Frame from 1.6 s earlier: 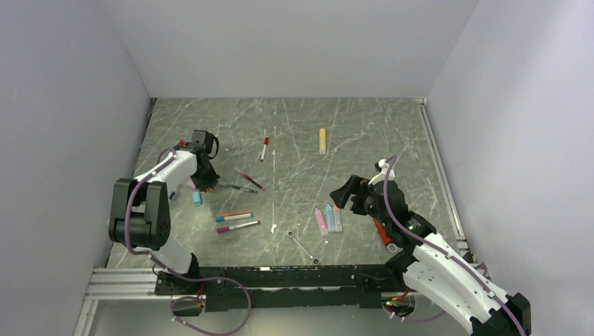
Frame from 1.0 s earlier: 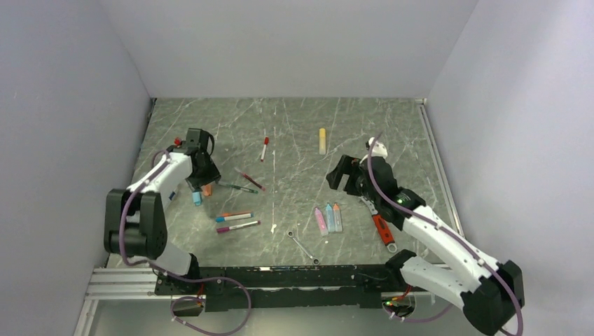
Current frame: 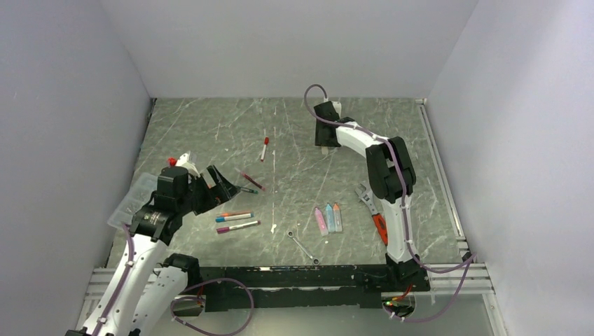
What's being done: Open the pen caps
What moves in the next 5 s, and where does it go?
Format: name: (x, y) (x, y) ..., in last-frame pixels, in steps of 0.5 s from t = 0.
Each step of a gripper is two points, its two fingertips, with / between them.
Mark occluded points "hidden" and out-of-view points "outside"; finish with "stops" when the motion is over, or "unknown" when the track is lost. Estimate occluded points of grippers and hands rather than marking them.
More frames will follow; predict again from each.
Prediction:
yellow highlighter body: (324, 144) (315, 163) (306, 181) (303, 187) (302, 186) (299, 186) (296, 185) (295, 185) (294, 186) (294, 187) (299, 188)
yellow highlighter cap: hidden hidden (300, 178) (300, 179) (299, 177) (296, 172) (293, 169) (292, 168) (292, 169) (288, 165) (266, 142)
robot's left gripper: (217, 200)/(238, 189) (229, 187)/(248, 178) (269, 179)/(287, 177) (284, 177)/(302, 176) (297, 180)/(306, 180) (303, 178)/(305, 178) (299, 170)/(300, 171) (299, 169)/(299, 170) (298, 170)/(299, 171) (299, 171)/(299, 172) (268, 135)/(269, 135)
robot's right gripper: (321, 144)/(332, 145) (328, 157)/(331, 157) (304, 192)/(308, 191) (306, 197)/(310, 196) (305, 199)/(309, 198) (294, 201)/(311, 195) (290, 186)/(298, 182) (290, 189)/(292, 188) (288, 190)/(288, 190) (288, 190)/(289, 189) (293, 193)/(293, 193)

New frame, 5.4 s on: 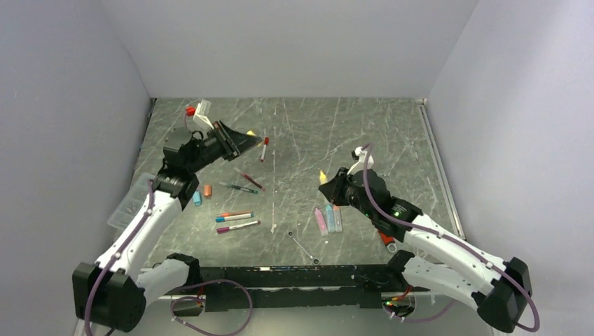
yellow highlighter body: (326, 185) hidden hidden (345, 217) (344, 216) (344, 216) (344, 216) hidden hidden hidden hidden
yellow highlighter cap: (253, 136) (245, 176) (245, 178) (243, 183) hidden (203, 208) hidden hidden hidden hidden hidden
robot's left gripper: (259, 139)/(260, 138) (249, 180)/(251, 179) (248, 182)/(250, 181) (246, 186)/(248, 185) (211, 203)/(214, 201) (195, 208)/(208, 198) (209, 208)/(222, 198) (216, 235)/(225, 223) (223, 235)/(229, 225) (224, 234)/(230, 224) (227, 230)/(231, 222)
robot's right gripper: (322, 187)/(324, 187) (346, 205)/(349, 206) (345, 212)/(354, 213) (337, 206)/(356, 212) (335, 198)/(354, 204) (331, 199)/(349, 204) (301, 212)/(316, 207) (281, 221)/(297, 213) (293, 217)/(308, 210) (297, 218)/(313, 211) (300, 218)/(315, 212)

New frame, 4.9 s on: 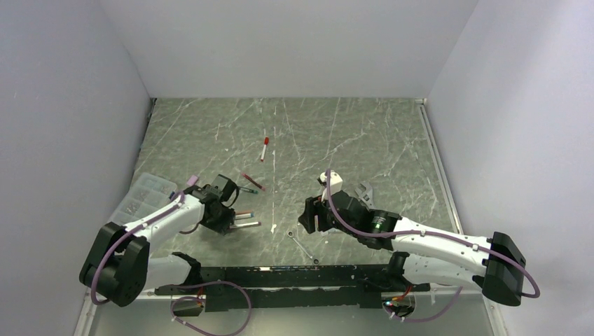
white marker body with magenta end: (241, 226) (239, 231) (239, 235) (257, 213) (274, 194) (275, 196) (277, 198) (278, 200) stops
robot's left gripper: (227, 230)/(231, 223) (229, 229)/(230, 226) (230, 227)/(230, 227) (256, 199)/(256, 199) (273, 183)/(273, 183) (273, 184)/(273, 184) (270, 182)/(274, 185) (278, 175)/(279, 175) (278, 177)/(279, 177) (282, 181)/(283, 182) (282, 182)/(282, 182)
robot's right gripper: (300, 218)/(315, 212) (301, 217)/(317, 211) (302, 219)/(318, 213) (276, 221)/(290, 211) (270, 208)/(282, 200) (267, 200)/(275, 196) (269, 196)/(269, 196) (272, 199)/(273, 199) stops

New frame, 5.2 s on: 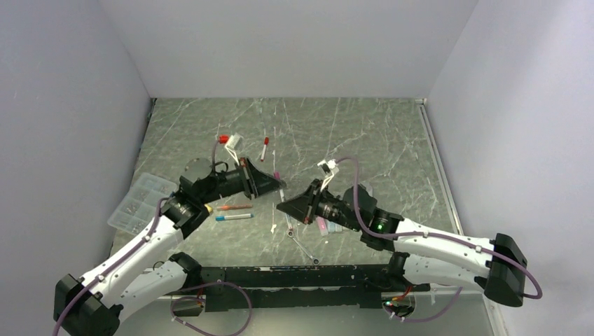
white marker body with magenta end: (283, 202) (315, 204) (346, 207) (353, 209) (355, 212) (354, 212) (347, 214) stops
magenta marker cap: (278, 180) (271, 162) (258, 183) (256, 191) (256, 191) (256, 193) (255, 198) hidden hidden (184, 228) hidden
robot's left gripper: (283, 180)/(283, 180) (278, 151)/(278, 151) (261, 193)/(261, 193) (262, 197)/(262, 197) (263, 199)/(263, 199) (263, 201)/(263, 201) (260, 205)/(260, 205) (222, 218)/(222, 218) (197, 222)/(200, 219) (192, 226)/(207, 212) (218, 226)/(233, 211)
robot's right gripper: (279, 204)/(280, 203) (312, 207)/(313, 207) (352, 205)/(353, 205) (354, 207)/(355, 208) (347, 206)/(361, 209) (337, 206)/(357, 211) (329, 204)/(349, 210) (331, 191)/(350, 196) (319, 204)/(338, 206) (313, 204)/(332, 203) (305, 215)/(324, 212)

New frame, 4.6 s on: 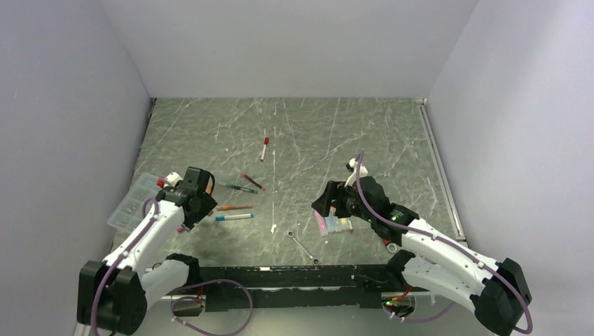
white marker body with blue end: (236, 217) (236, 217) (236, 217) (236, 217) (235, 224) (245, 219) (281, 193) (286, 188) (286, 192) (290, 196) (290, 198)
blue marker cap: (220, 219) hidden hidden hidden hidden (234, 206) (280, 175) (285, 170) (285, 173) (288, 177) (289, 178)
robot's left gripper: (193, 224)/(208, 209) (218, 228)/(233, 212) (228, 221)/(235, 210) (229, 223)/(234, 214) (231, 222)/(231, 222) (242, 215)/(242, 215) (282, 190)/(282, 190) (287, 185)/(287, 185) (284, 188)/(288, 189) (287, 176)/(291, 178) (292, 180)/(293, 181)
robot's right gripper: (313, 204)/(332, 203) (303, 216)/(321, 213) (306, 211)/(324, 208) (308, 212)/(326, 208) (308, 213)/(327, 209) (301, 213)/(319, 209) (281, 210)/(294, 204) (280, 200)/(288, 197) (280, 197)/(281, 197) (285, 203)/(286, 202) (286, 203)/(287, 202)

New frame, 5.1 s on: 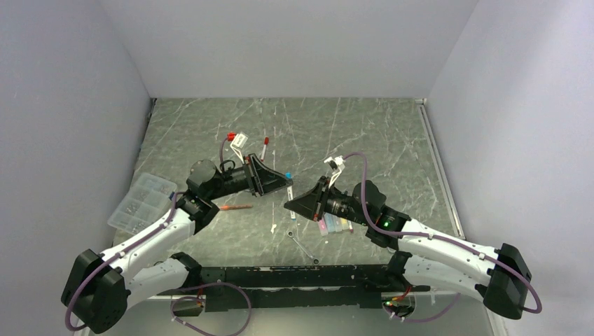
white marker body with blue end: (291, 198) (290, 197) (290, 197) (291, 196) (298, 199) (304, 207) (307, 215) (310, 222) (310, 225) stops
blue marker cap: (289, 178) (288, 178) (288, 177) (288, 176) (280, 158) (267, 155) (258, 171) (248, 187) (245, 192) (243, 196) hidden
robot's left gripper: (292, 180)/(292, 181) (292, 181)/(292, 181) (291, 181)/(291, 181) (289, 179)/(289, 179) (293, 174)/(293, 174) (270, 136)/(270, 136) (256, 178)/(256, 178) (250, 191)/(250, 191) (251, 192)/(251, 192) (246, 199)/(246, 199) (234, 210)/(234, 210)
robot's right gripper: (286, 203)/(287, 202) (284, 203)/(289, 199) (283, 197)/(286, 195) (282, 196)/(283, 195) (291, 192)/(292, 191) (298, 202)/(299, 201) (306, 215)/(308, 215) (309, 221)/(312, 220) (303, 218)/(313, 216) (298, 220)/(299, 220) (307, 220)/(308, 220)

